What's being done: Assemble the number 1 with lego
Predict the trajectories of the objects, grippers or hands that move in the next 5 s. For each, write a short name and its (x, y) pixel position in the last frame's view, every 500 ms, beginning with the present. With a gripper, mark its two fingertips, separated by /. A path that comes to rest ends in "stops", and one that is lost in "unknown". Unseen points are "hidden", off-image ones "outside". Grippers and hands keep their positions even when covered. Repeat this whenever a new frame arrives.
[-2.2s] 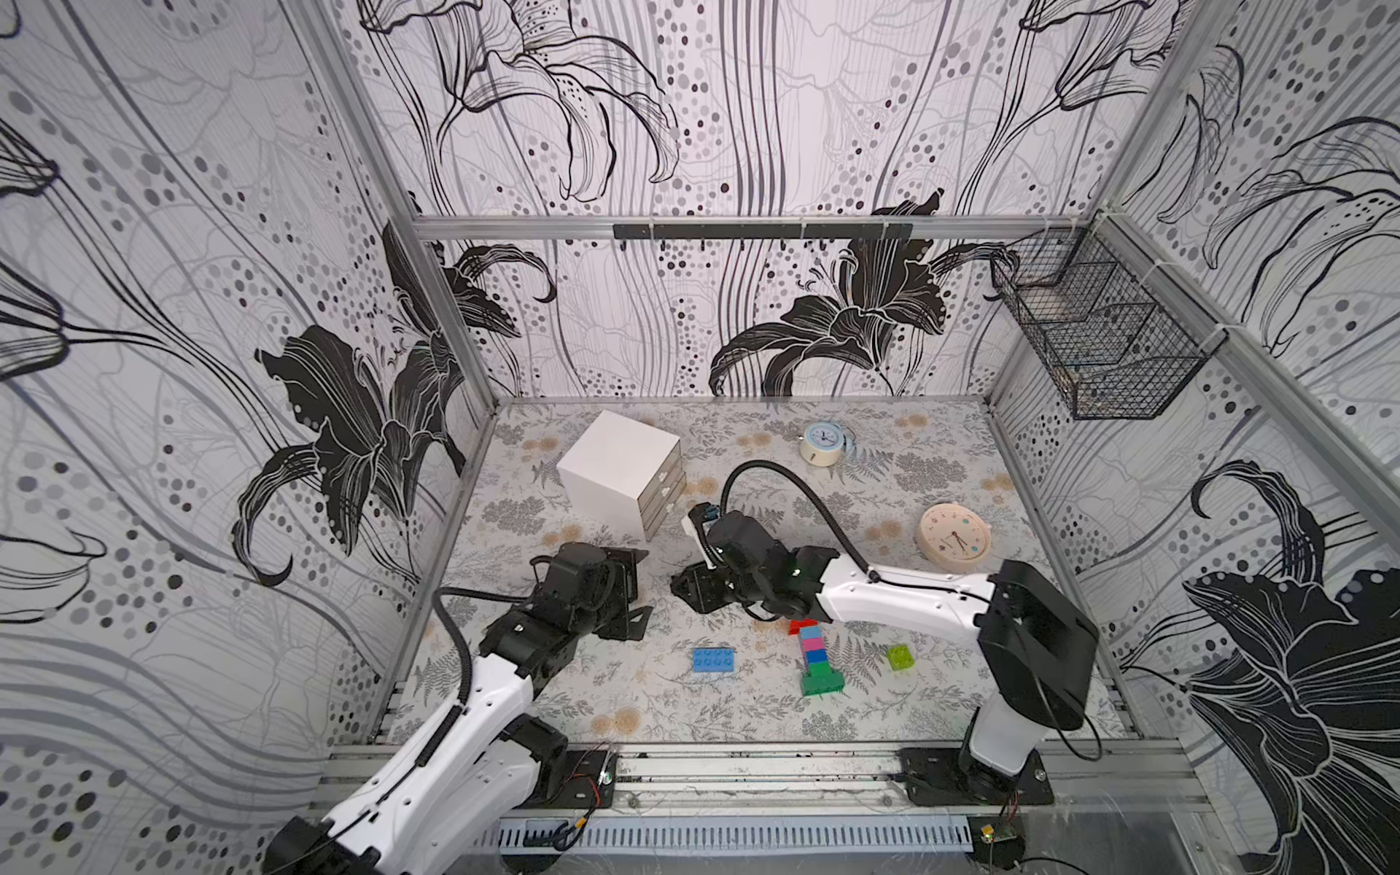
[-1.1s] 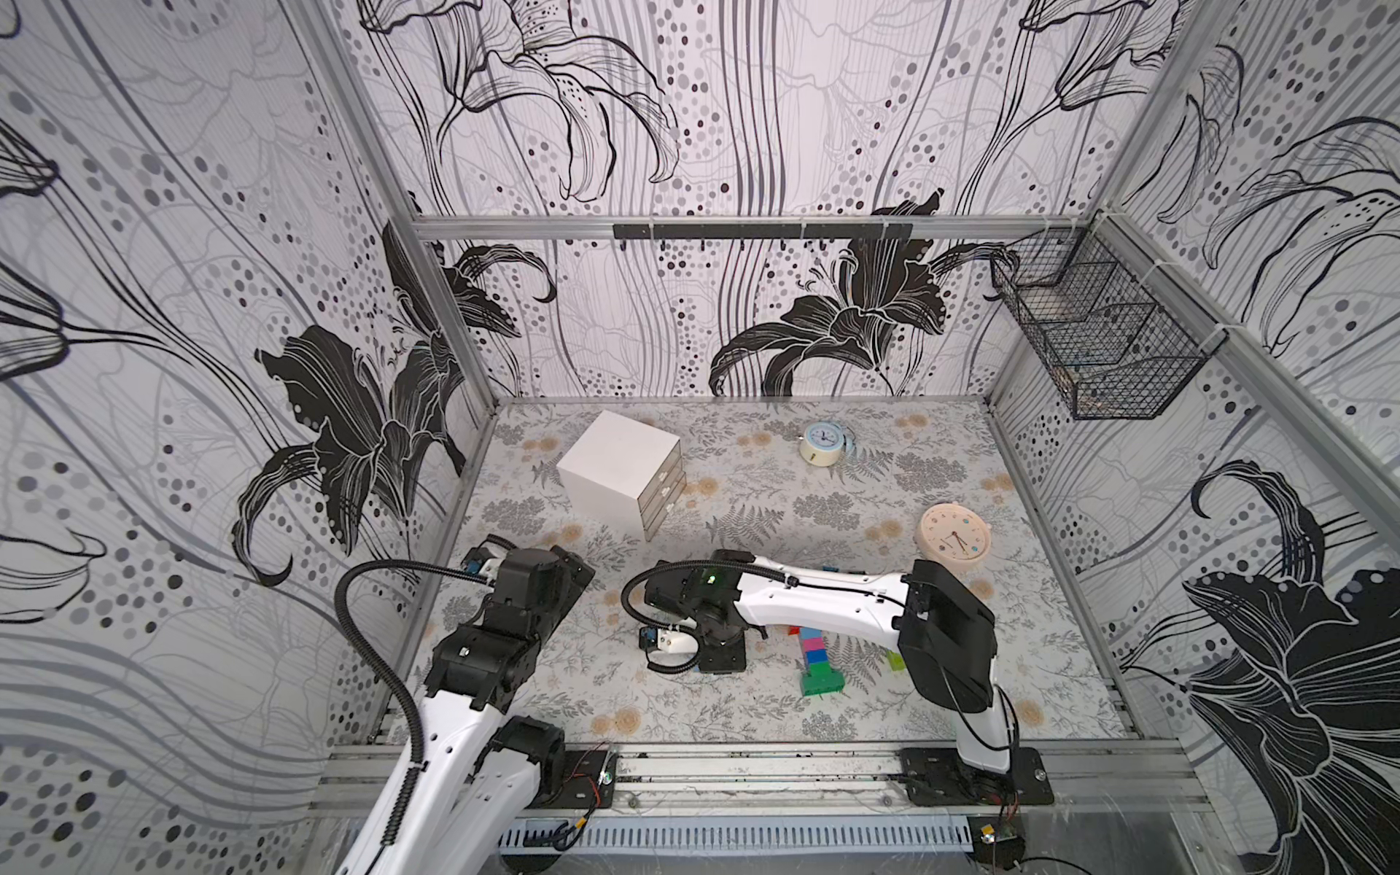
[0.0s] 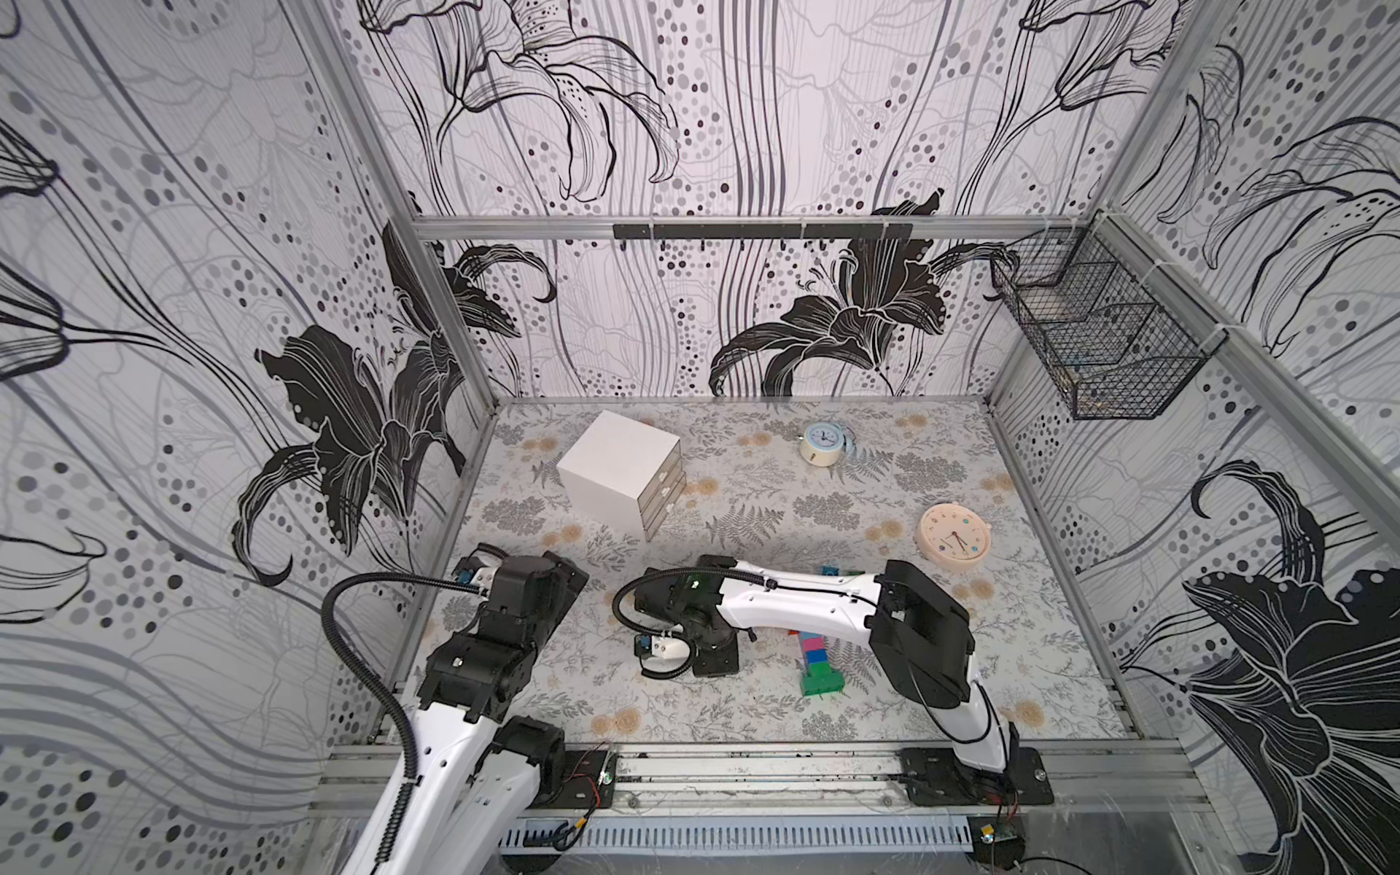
robot's left gripper: (534, 615)/(570, 564) (534, 616)/(570, 565) (570, 608)/(606, 569) (664, 641)/(697, 622) (678, 639)/(706, 623) (657, 634)/(684, 616) (655, 614)/(679, 599) (642, 587)/(668, 573) stops
robot's right gripper: (718, 668)/(716, 649) (718, 686)/(719, 644) (720, 645)/(749, 617) (719, 652)/(740, 650) (712, 657)/(731, 656) (709, 657)/(729, 657) (718, 639)/(752, 632) (884, 637)/(933, 649) (865, 653)/(904, 662) stops

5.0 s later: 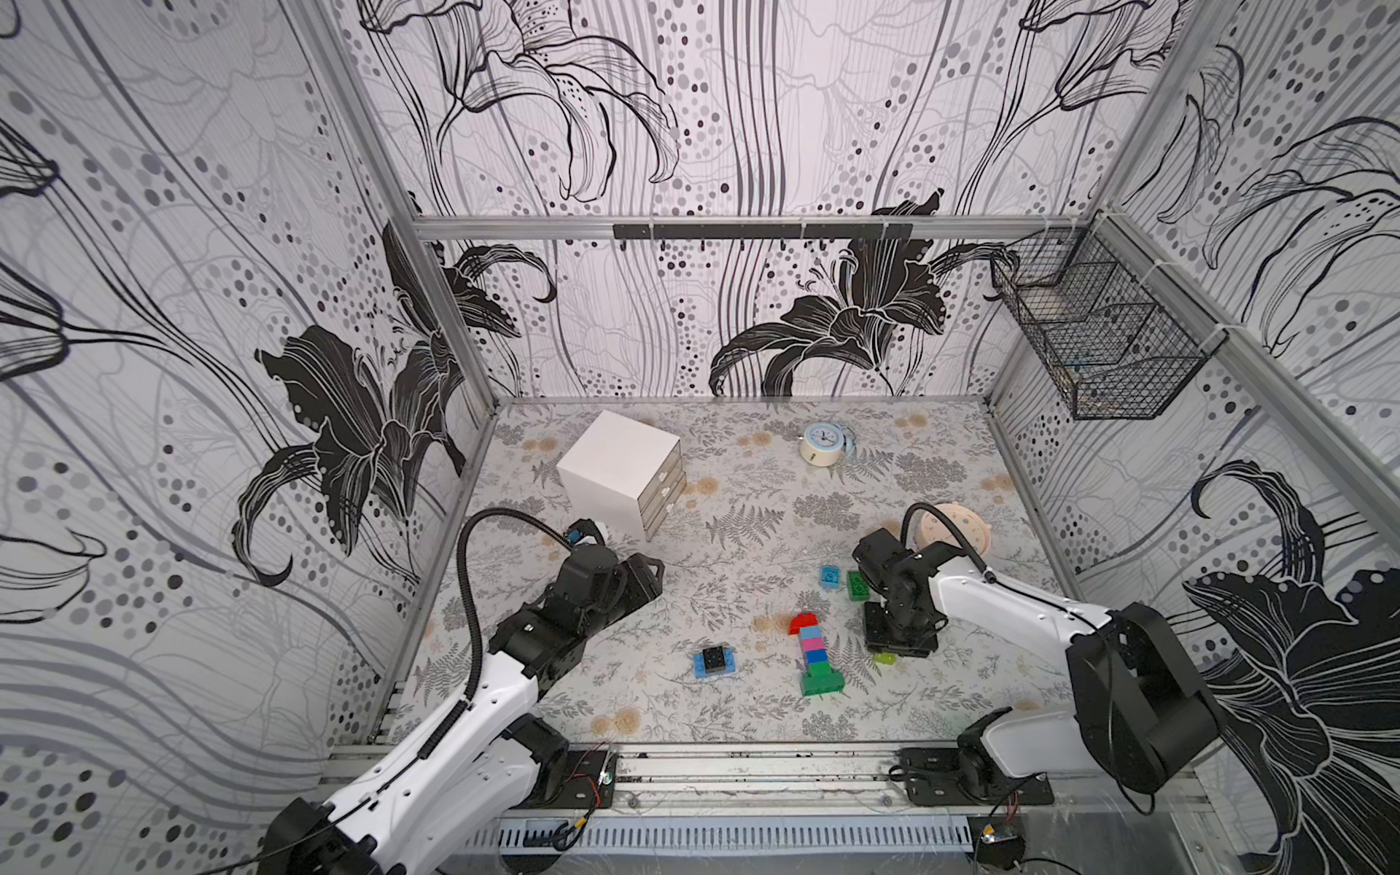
small lime green lego brick: (886, 652) (874, 649) (780, 631) (733, 623) hidden hidden hidden hidden (713, 654) stops
robot's left gripper: (636, 580)/(662, 565) (635, 581)/(660, 565) (619, 597)/(642, 575) (592, 616)/(612, 589) (567, 623)/(588, 594) (562, 627)/(584, 598) (560, 627)/(582, 598) (558, 624)/(580, 595) (600, 623)/(630, 596) (621, 624)/(649, 601) (620, 623)/(648, 599)
robot's right gripper: (872, 651)/(898, 653) (873, 647)/(893, 648) (779, 621)/(789, 605) (723, 645)/(722, 624) (715, 663)/(712, 643) (715, 663)/(712, 643) (715, 664)/(711, 644) (710, 679)/(707, 639) (708, 644)/(732, 627) (713, 652)/(731, 647) (709, 649)/(724, 646)

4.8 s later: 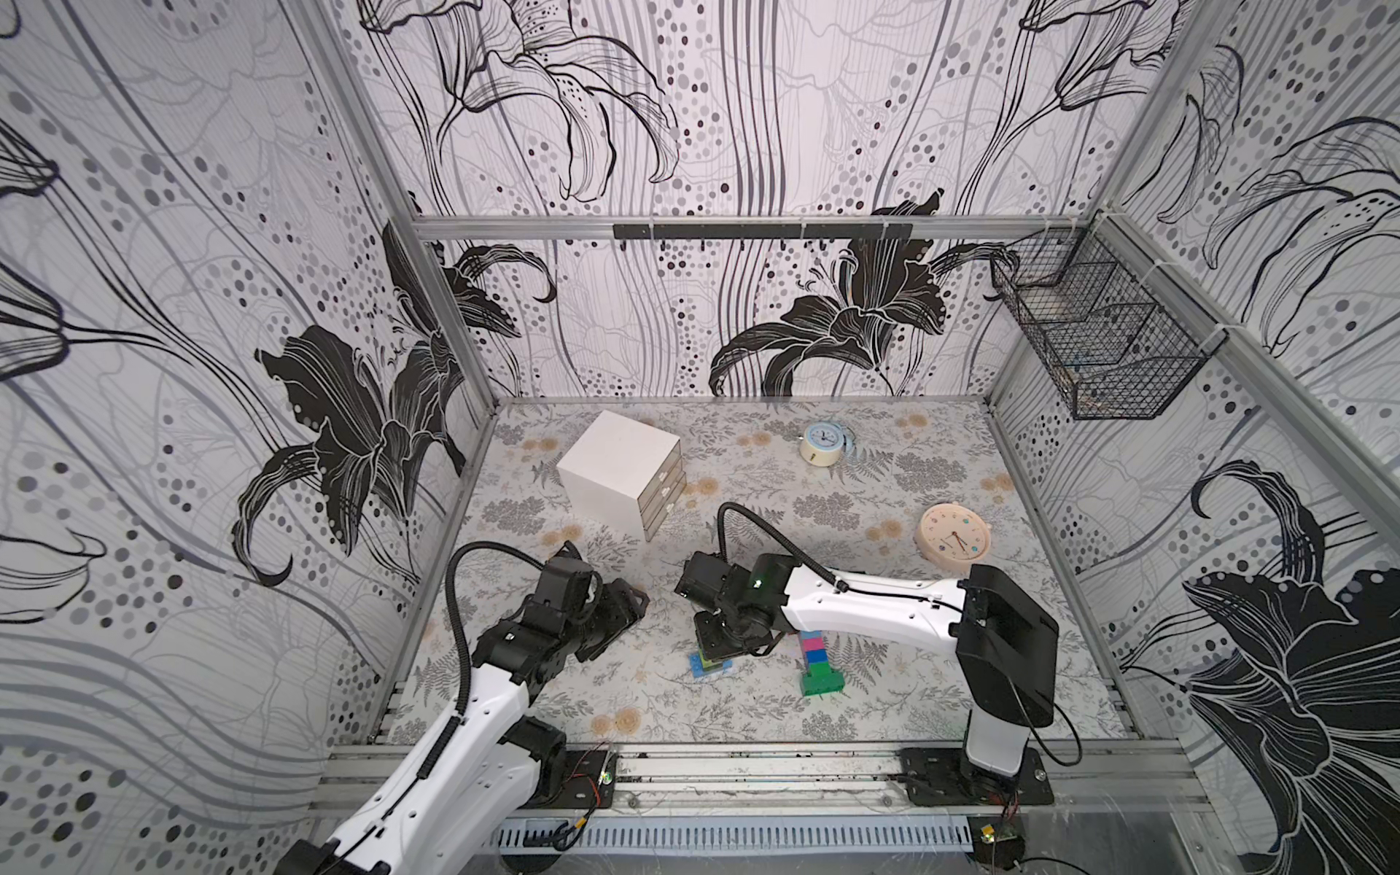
robot's left gripper: (620, 623)/(648, 599) (621, 619)/(649, 596) (656, 640)/(691, 617) (701, 652)/(738, 637) (699, 624)/(736, 613) (652, 580)/(693, 566) (645, 583)/(686, 569) (637, 579)/(677, 565) (630, 589)/(668, 570) (616, 606)/(648, 581) (592, 621)/(620, 589)
robot's right gripper: (710, 649)/(725, 646) (687, 633)/(718, 626) (787, 577)/(819, 576) (833, 572)/(864, 573) (858, 587)/(889, 590) (894, 592)/(933, 600) (898, 601)/(928, 605) (901, 602)/(919, 604) (838, 570)/(855, 565) (739, 654)/(745, 634) (726, 664)/(730, 644)

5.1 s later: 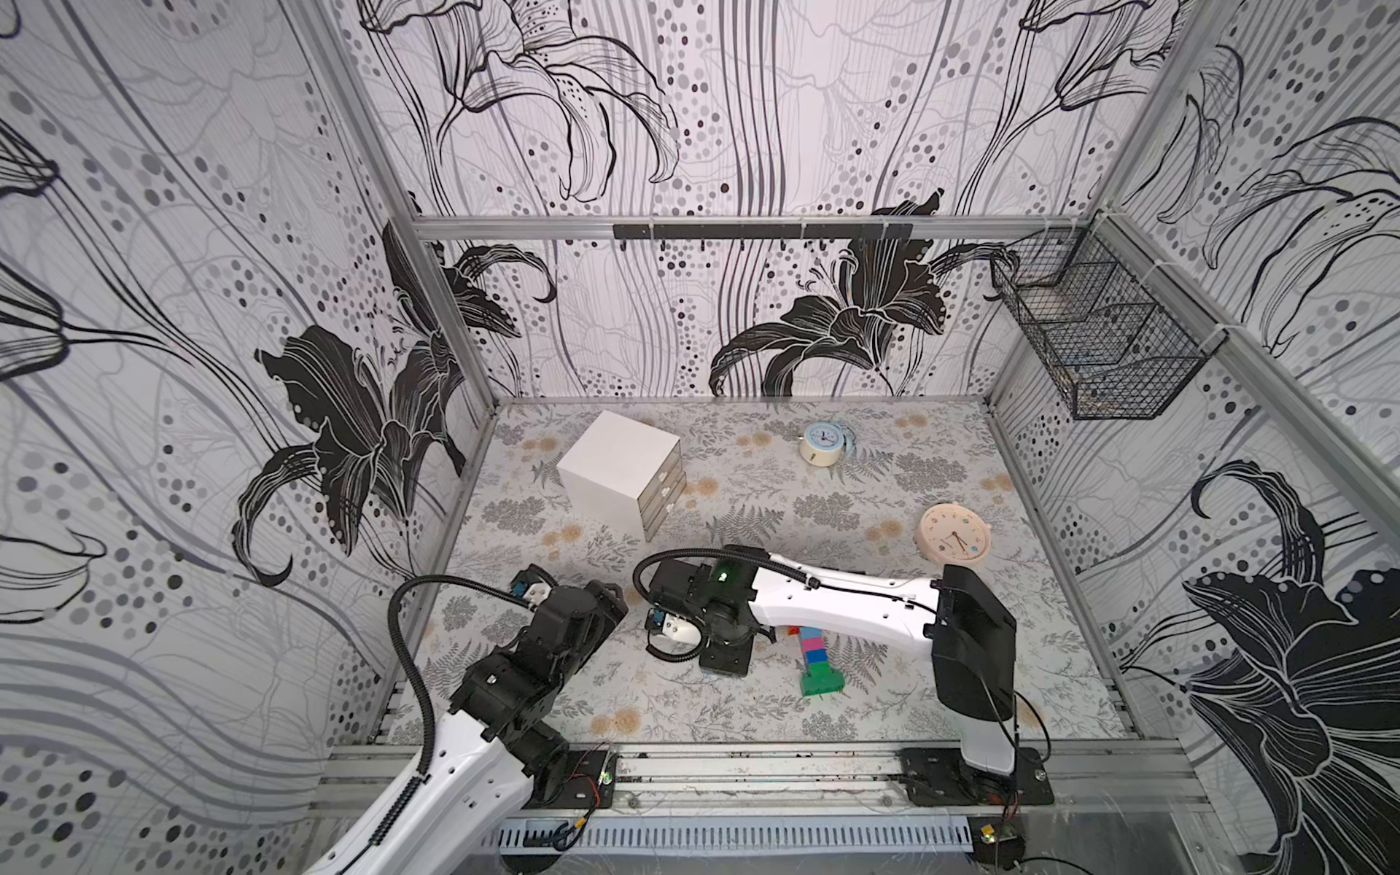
robot's left gripper: (590, 622)/(618, 590) (586, 626)/(614, 593) (585, 627)/(613, 594) (583, 628)/(612, 595) (585, 625)/(615, 594) (613, 594)/(650, 571) (711, 548)/(757, 546) (783, 567)/(826, 577) (794, 572)/(837, 584) (804, 567)/(830, 574) (810, 564)/(826, 567)
robot's right gripper: (726, 664)/(730, 644) (725, 663)/(728, 643) (724, 664)/(727, 644) (718, 678)/(726, 641) (746, 618)/(770, 587) (843, 589)/(880, 590) (892, 565)/(928, 576) (944, 585)/(982, 602) (948, 589)/(987, 605) (947, 593)/(987, 609) (939, 597)/(977, 611)

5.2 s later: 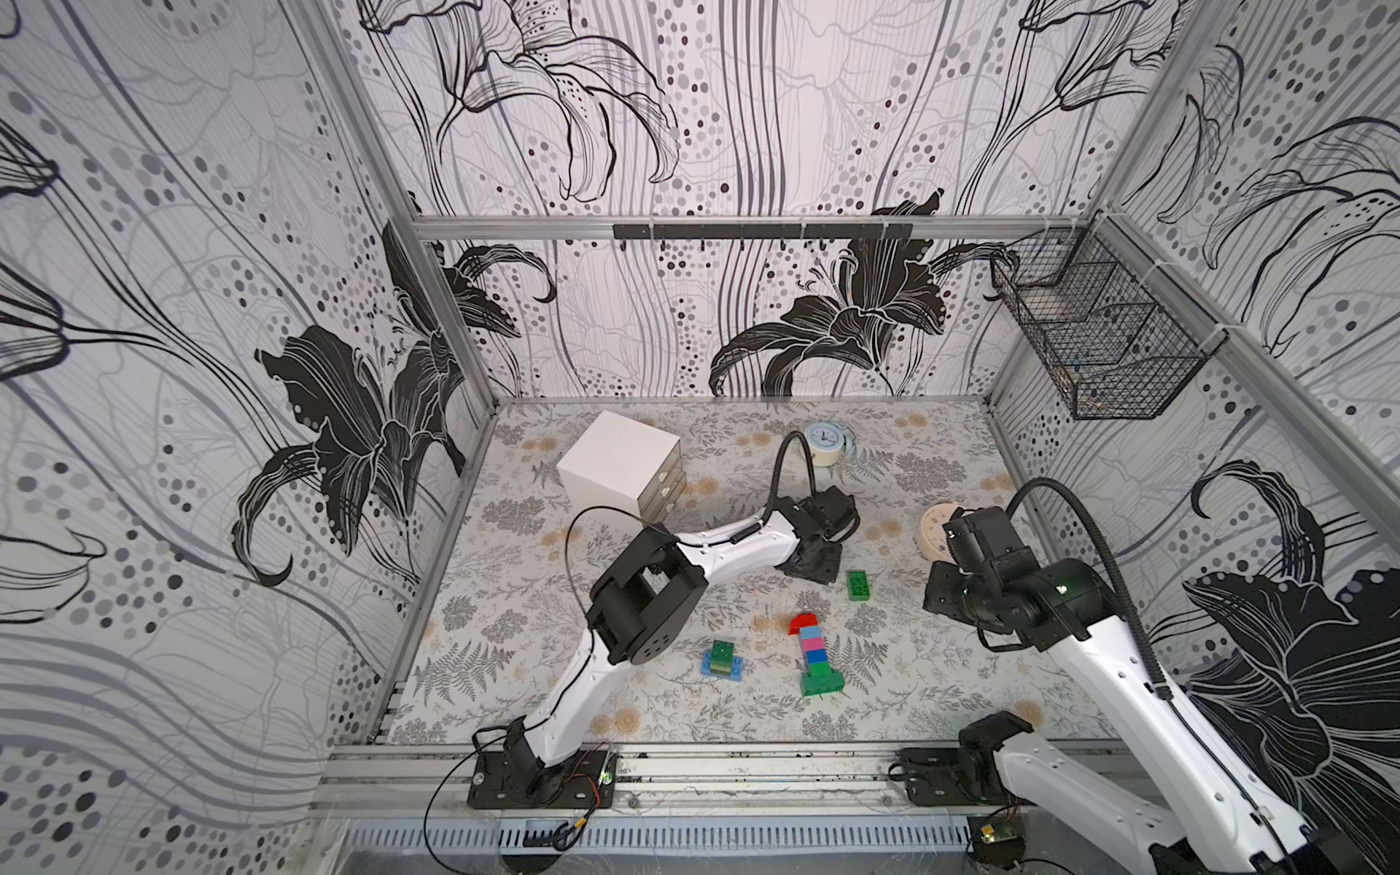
small light blue lego brick: hidden (737, 494) (738, 493) (738, 495) (740, 497) (744, 499) (744, 499) (766, 525) (783, 547) hidden hidden
robot's left gripper: (800, 561)/(816, 564) (757, 500)/(769, 493) (739, 492)/(740, 482) (743, 498)/(737, 489) (746, 503)/(740, 494) (747, 503)/(740, 494) (747, 504)/(740, 494) (739, 506)/(731, 491) (652, 522)/(673, 506) (566, 585)/(590, 558) (523, 614)/(543, 580)
robot's right gripper: (926, 590)/(963, 602) (864, 542)/(888, 536) (779, 547)/(792, 514) (745, 528)/(752, 489) (729, 520)/(734, 489) (732, 519)/(738, 486) (734, 515)/(739, 488) (739, 512)/(745, 490) (765, 578)/(778, 565) (717, 646)/(726, 627) (721, 658)/(728, 638)

